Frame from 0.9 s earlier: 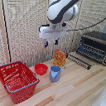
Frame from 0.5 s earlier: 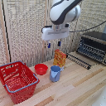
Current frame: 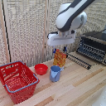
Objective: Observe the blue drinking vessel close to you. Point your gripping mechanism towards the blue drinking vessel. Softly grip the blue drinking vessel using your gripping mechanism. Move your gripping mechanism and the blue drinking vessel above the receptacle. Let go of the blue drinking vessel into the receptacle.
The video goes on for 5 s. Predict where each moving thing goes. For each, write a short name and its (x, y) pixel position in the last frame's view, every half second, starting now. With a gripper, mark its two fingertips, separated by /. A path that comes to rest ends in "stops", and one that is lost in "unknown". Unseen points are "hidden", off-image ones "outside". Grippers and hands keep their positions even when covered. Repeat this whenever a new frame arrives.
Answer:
blue mug: (55, 74) (55, 74) (56, 74) (56, 74) (56, 70) (56, 64) (56, 59) (48, 55) (39, 52) (30, 49) (18, 63)
gripper: (64, 50)/(56, 52) (65, 59)/(56, 61) (69, 66)/(59, 67) (68, 71)/(59, 72) (64, 69)/(62, 69) (64, 63)/(64, 63) (63, 55)/(62, 55) (57, 46)/(56, 46) (48, 41)/(48, 41) (35, 45)/(35, 46) (23, 58)/(22, 58)

